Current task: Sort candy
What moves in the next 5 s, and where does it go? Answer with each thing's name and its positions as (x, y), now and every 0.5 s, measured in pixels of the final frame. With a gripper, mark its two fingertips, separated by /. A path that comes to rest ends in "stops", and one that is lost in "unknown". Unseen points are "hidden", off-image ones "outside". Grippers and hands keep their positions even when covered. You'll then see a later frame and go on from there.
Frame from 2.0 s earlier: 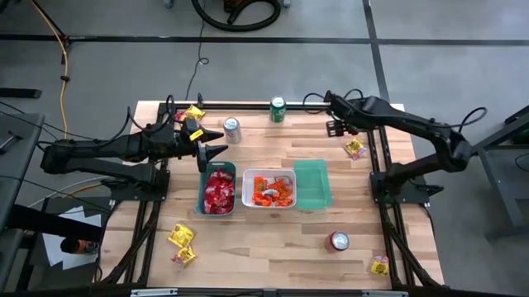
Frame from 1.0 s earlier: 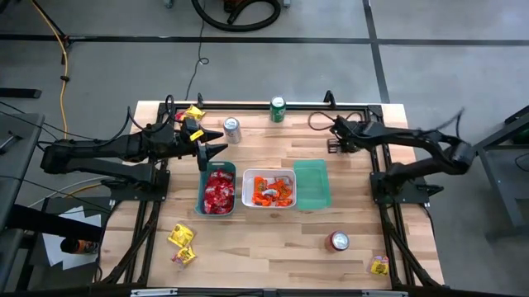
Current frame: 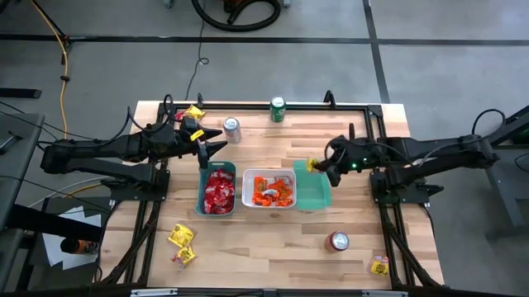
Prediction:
yellow candy packet: (313, 165) (308, 177) (308, 181) (306, 181) (310, 183) stops
yellow candy packet: (379, 265) (379, 265) (379, 265) (379, 265) (379, 265) (379, 265) (379, 265) hidden hidden (365, 262) (330, 212)
robot's right gripper: (315, 166)/(316, 166) (311, 185)/(315, 180) (306, 186)/(312, 177) (313, 185)/(319, 173) (323, 202)/(326, 190) (366, 238)/(370, 225) (385, 265)/(387, 253) (383, 271)/(382, 258) (377, 271)/(378, 258) (370, 264)/(370, 263) (334, 217)/(334, 217)

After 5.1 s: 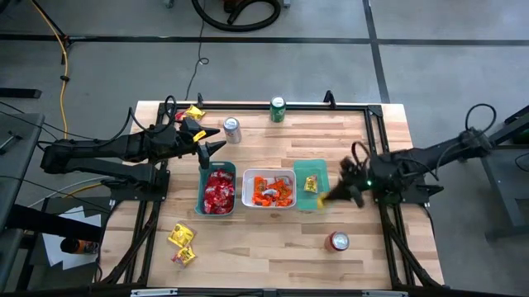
yellow candy packet: (322, 200) (313, 180) (309, 177) (305, 178) stops
yellow candy packet: (194, 113) (194, 113) (194, 113) (194, 113) (194, 113) (194, 113) (194, 113) hidden (203, 98) (225, 119) (253, 144)
robot's left gripper: (220, 131)/(226, 141) (220, 131)/(226, 141) (220, 130)/(225, 140) (220, 130)/(225, 140) (220, 132)/(226, 141) (192, 104)/(203, 112) (186, 104)/(197, 108) (188, 114)/(199, 117) (196, 106)/(197, 106) (225, 115)/(225, 115) (248, 146)/(248, 146)
robot's right gripper: (325, 201)/(325, 201) (311, 171)/(311, 171) (309, 181)/(309, 178) (307, 186)/(309, 171) (312, 191)/(314, 176) (312, 176)/(317, 161) (310, 175)/(316, 161) (309, 173)/(316, 159) (308, 170)/(315, 157) (294, 168)/(301, 154) (278, 163)/(284, 148)

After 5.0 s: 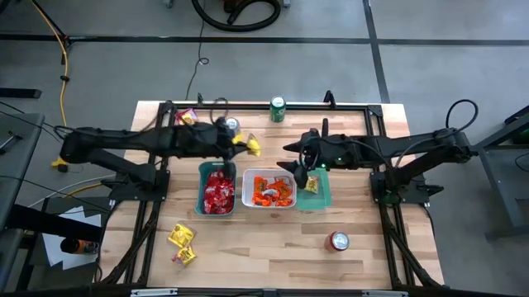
yellow candy packet: (253, 144) (267, 157) (267, 157) (274, 157) (299, 159) (311, 186) (312, 195) (309, 200) stops
robot's left gripper: (248, 146)/(248, 146) (263, 160)/(263, 160) (263, 158)/(263, 158) (260, 155)/(260, 159) (223, 138)/(227, 150) (222, 142)/(227, 152) (221, 145)/(225, 156) (187, 200)/(189, 211) (186, 256)/(182, 269) (185, 249)/(184, 260) (193, 232)/(193, 233)
robot's right gripper: (278, 163)/(284, 148) (266, 160)/(274, 153) (266, 160)/(271, 156) (271, 157)/(271, 157) (309, 161)/(309, 161) (315, 178)/(316, 177) (308, 178)/(315, 169) (300, 161)/(309, 153) (302, 156)/(310, 146) stops

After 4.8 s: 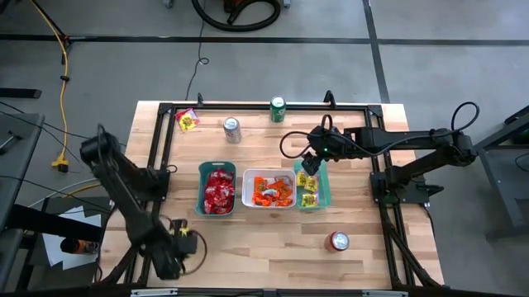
yellow candy packet: hidden (213, 163) (234, 163) (255, 163) (259, 163) (264, 162) (302, 166) (307, 181) (309, 188) stops
robot's left gripper: (186, 254)/(186, 255) (212, 168)/(212, 168) (250, 161)/(250, 161) (259, 165)/(259, 165) (259, 163)/(259, 163) (257, 160)/(258, 164) (225, 146)/(228, 154) (226, 148)/(229, 155) (225, 147)/(228, 154) (193, 110)/(201, 115) (187, 117)/(195, 117)
robot's right gripper: (302, 156)/(311, 146) (290, 158)/(297, 149) (273, 156)/(278, 148) (262, 161)/(266, 150) (259, 168)/(261, 157) (261, 163)/(261, 161) (307, 174)/(308, 174) (314, 181)/(314, 180) (308, 185)/(314, 176) (299, 169)/(307, 160) (301, 170)/(310, 160)

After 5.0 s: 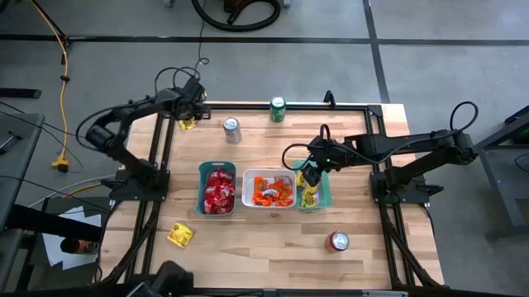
yellow candy packet: (188, 121) (188, 121) (188, 125) (198, 133) (201, 135) hidden hidden hidden (232, 140) (254, 156) (259, 154)
robot's left gripper: (187, 117)/(195, 117) (189, 119)/(196, 119) (194, 128)/(197, 129) (209, 139)/(209, 139) (203, 125)/(204, 125) (199, 129)/(206, 131) (200, 134)/(206, 136) (210, 121)/(210, 122) (235, 135)/(235, 135) (256, 155)/(256, 155) (260, 154)/(260, 154)
robot's right gripper: (301, 170)/(310, 160) (303, 171)/(311, 161) (303, 170)/(311, 160) (303, 173)/(311, 163) (301, 170)/(310, 160) (300, 169)/(309, 160) (300, 169)/(310, 161) (299, 166)/(308, 158) (272, 154)/(277, 143) (258, 165)/(263, 152) (260, 164)/(263, 157)

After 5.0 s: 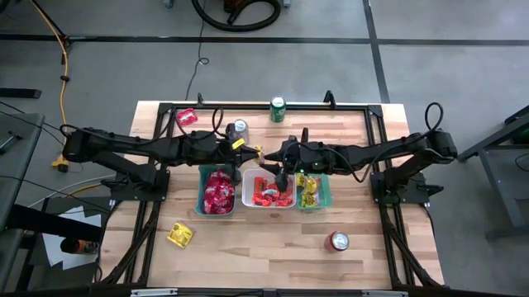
yellow candy packet: (259, 154) (260, 154) (303, 174) (314, 176) stops
red candy packet: (186, 117) (186, 117) (186, 117) (186, 117) (186, 117) (186, 117) (186, 117) (187, 117) (195, 109) (226, 114) (234, 154)
robot's left gripper: (260, 154)/(260, 154) (257, 151)/(258, 157) (227, 145)/(230, 154) (229, 145)/(233, 154) (225, 138)/(230, 146) (185, 113)/(194, 117) (185, 112)/(193, 115) (185, 119)/(192, 121) (194, 116)/(194, 116) (228, 106)/(228, 106) (240, 157)/(240, 157)
robot's right gripper: (260, 164)/(263, 157) (263, 160)/(263, 159) (308, 172)/(308, 171) (319, 172)/(320, 172) (314, 180)/(322, 173) (309, 168)/(317, 159) (303, 153)/(313, 147) (304, 150)/(314, 144) (306, 153)/(315, 144) (299, 141)/(305, 130) (287, 158)/(284, 148)

